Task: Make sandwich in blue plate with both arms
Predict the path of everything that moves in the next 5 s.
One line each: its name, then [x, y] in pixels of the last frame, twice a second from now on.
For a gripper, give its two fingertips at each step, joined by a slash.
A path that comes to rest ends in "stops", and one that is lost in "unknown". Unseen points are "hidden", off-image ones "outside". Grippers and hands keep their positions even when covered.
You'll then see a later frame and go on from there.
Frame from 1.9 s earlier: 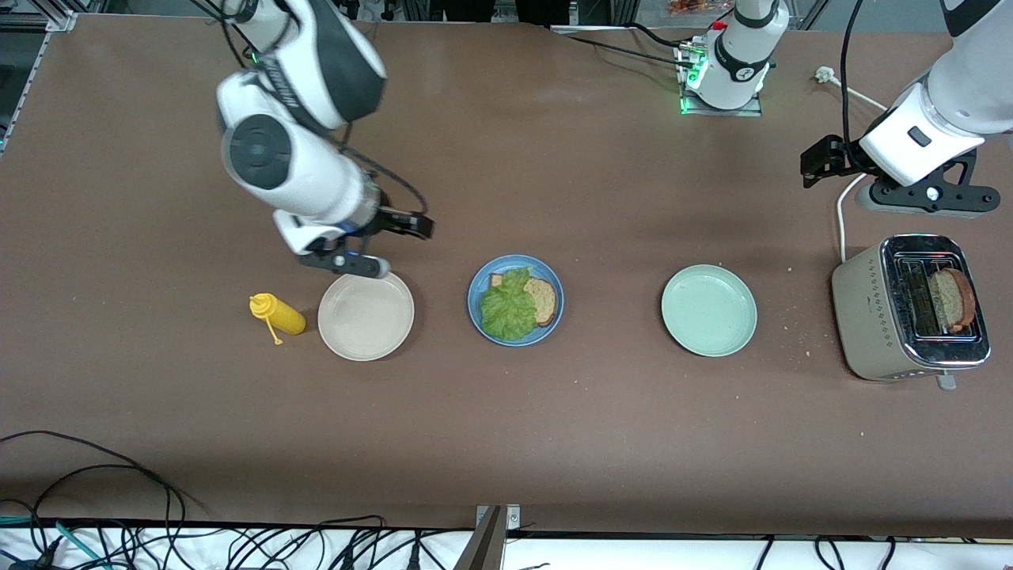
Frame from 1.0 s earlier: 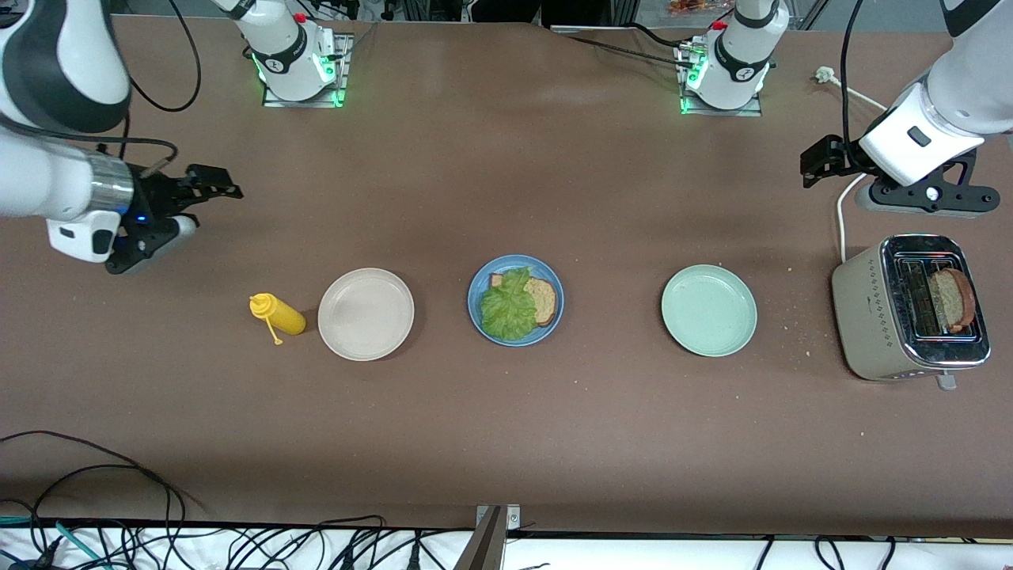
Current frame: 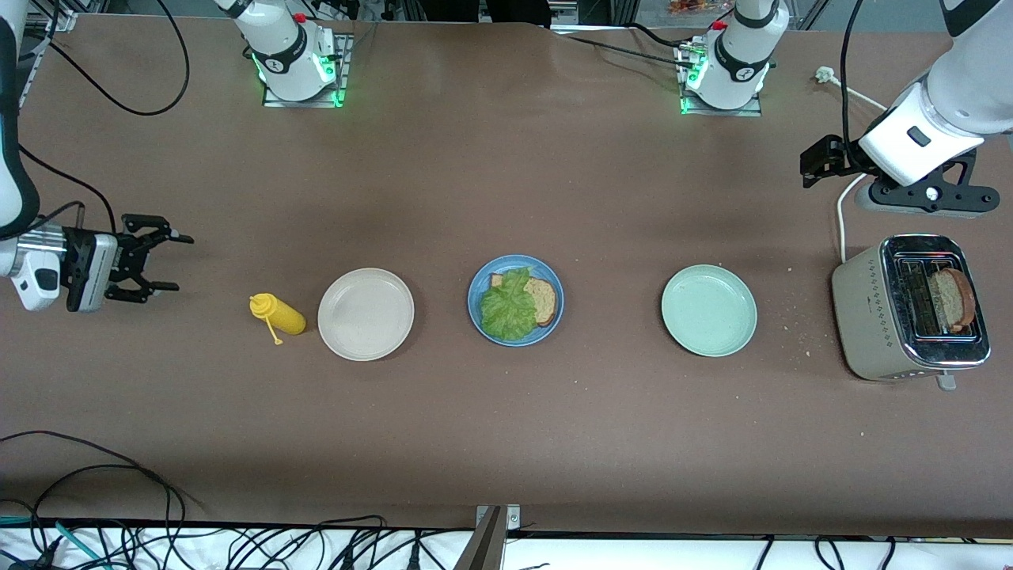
yellow mustard bottle: [279, 314] [279, 314] [279, 314] [282, 315] [284, 314] [286, 319] [293, 326] [315, 324] [336, 322] [359, 318] [386, 305]
robot's right gripper: [177, 285]/[191, 242] [213, 319]/[224, 276] [241, 343]/[251, 301] [285, 348]/[292, 306] [289, 347]/[296, 306] [303, 342]/[307, 318] [306, 345]/[309, 325] [277, 338]/[281, 322] [293, 328]/[299, 312] [334, 310]/[342, 295] [382, 279]/[389, 265]

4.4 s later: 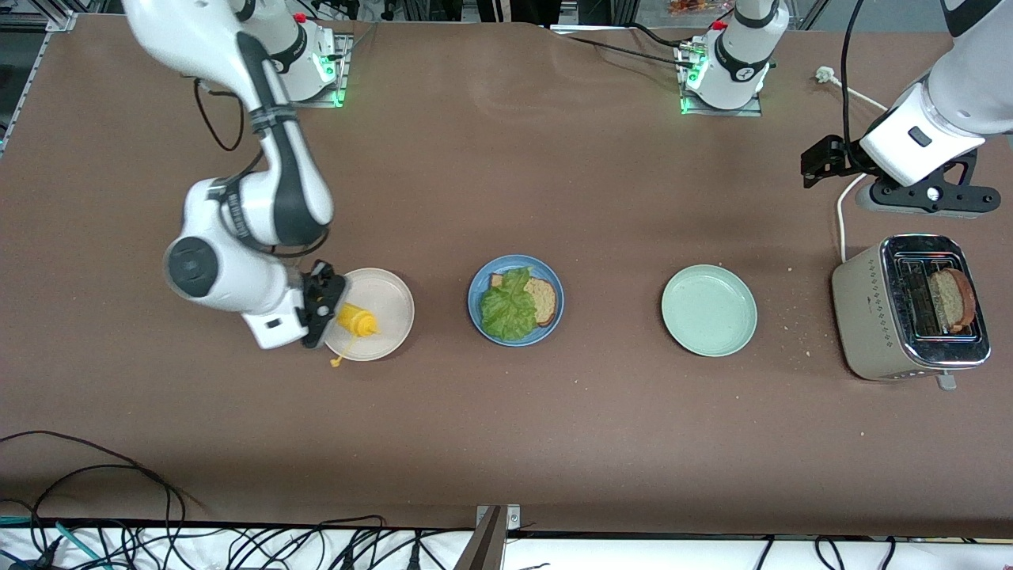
yellow mustard bottle: [355, 320] [382, 307] [409, 294] [437, 280] [438, 280] [434, 283] [412, 295] [372, 306] [292, 311] [265, 320] [261, 317]
toasted bread slice: [951, 298] [951, 298] [951, 298] [951, 298] [951, 298] [951, 298] [952, 298] [955, 297] [963, 296] [982, 267] [837, 259]
robot's left gripper: [808, 181]/[873, 187] [808, 181]/[873, 187] [808, 181]/[873, 187] [815, 183]/[880, 187] [855, 206]/[917, 203] [931, 266]/[986, 264] [946, 301]/[1003, 303] [940, 299]/[970, 301] [960, 295]/[967, 296] [1001, 257]/[1007, 258] [849, 248]/[854, 250]
robot's right gripper: [325, 313]/[333, 298] [376, 285]/[384, 270] [406, 268]/[412, 255] [400, 281]/[404, 269] [403, 281]/[407, 269] [400, 284]/[404, 272] [381, 288]/[390, 275] [333, 300]/[341, 284] [276, 311]/[280, 293] [270, 320]/[270, 303] [278, 327]/[276, 311]

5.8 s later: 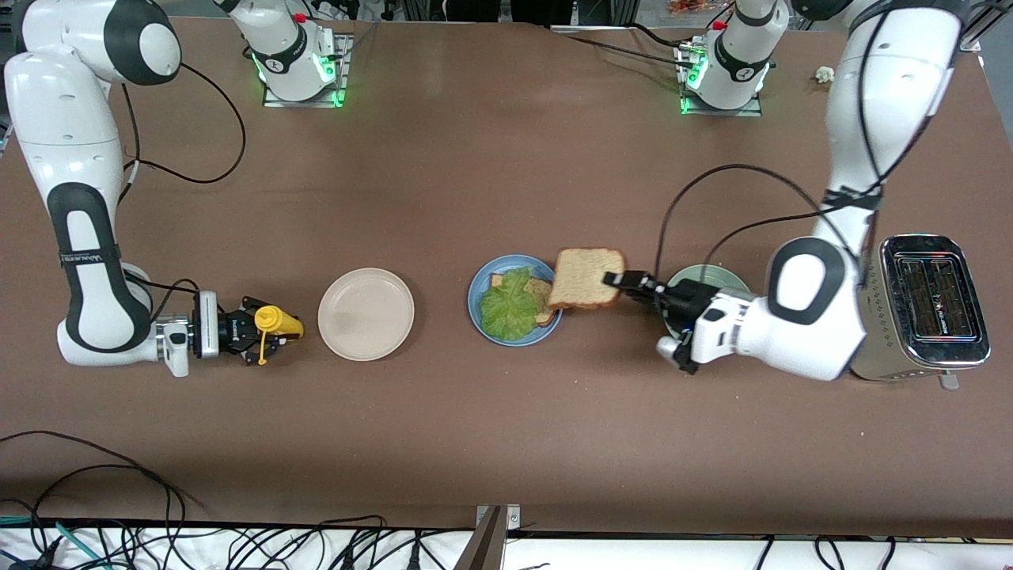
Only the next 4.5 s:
toasted bread slice: [587, 277] [526, 292] stops
robot's left gripper: [608, 275]/[610, 277] [537, 295]/[538, 297] [541, 297]/[547, 302] [574, 301]/[591, 318] [635, 305]/[668, 325] [718, 276]/[771, 292] [770, 189]/[833, 204] [777, 166]/[839, 179] [787, 171]/[849, 182] [790, 170]/[852, 182]
robot's right gripper: [297, 334]/[296, 319] [300, 341]/[299, 326] [288, 356]/[287, 316] [251, 358]/[251, 317] [194, 351]/[199, 305] [164, 323]/[189, 280] [120, 272]/[166, 243] [101, 206]/[158, 193] [91, 188]/[153, 179] [76, 197]/[140, 190]

